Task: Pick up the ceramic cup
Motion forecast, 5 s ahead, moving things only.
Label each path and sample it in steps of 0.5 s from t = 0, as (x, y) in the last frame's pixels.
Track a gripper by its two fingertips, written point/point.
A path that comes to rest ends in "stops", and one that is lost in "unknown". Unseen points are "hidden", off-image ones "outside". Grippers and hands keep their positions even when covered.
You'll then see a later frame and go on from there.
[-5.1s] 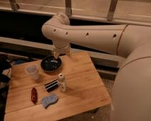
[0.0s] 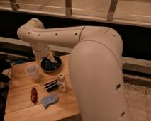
robot's right gripper: (41, 66)/(56, 62) (40, 67)/(54, 63) (39, 68)/(53, 64) (39, 68)/(52, 64) (38, 69)/(51, 65) (38, 70)/(51, 66) (38, 71)/(51, 66) (37, 71)/(50, 67) (38, 72)/(49, 68) (38, 72)/(49, 68) (34, 68)/(46, 63)

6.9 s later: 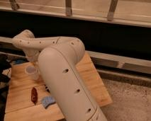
translucent white cup: (33, 72) (33, 72) (33, 72) (33, 72) (33, 72) (33, 72) (33, 72) (33, 73) (35, 73) (37, 72) (38, 72)
robot's right gripper: (39, 69)/(43, 67) (26, 69)/(40, 63) (27, 69)/(44, 64) (26, 71)/(42, 65) (32, 69)/(48, 65) (35, 69)/(51, 66) (33, 70)/(49, 67) (37, 71)/(47, 69) (43, 71)/(44, 71) (42, 70)/(43, 70) (42, 69)/(43, 69)

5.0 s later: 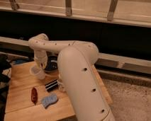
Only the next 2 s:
translucent white cup: (38, 72) (38, 70) (38, 68) (38, 65) (38, 64)
robot's right gripper: (42, 69)/(43, 69) (42, 67)/(44, 67) (43, 65)/(45, 65) (43, 63)/(44, 63) (43, 61)/(44, 61)

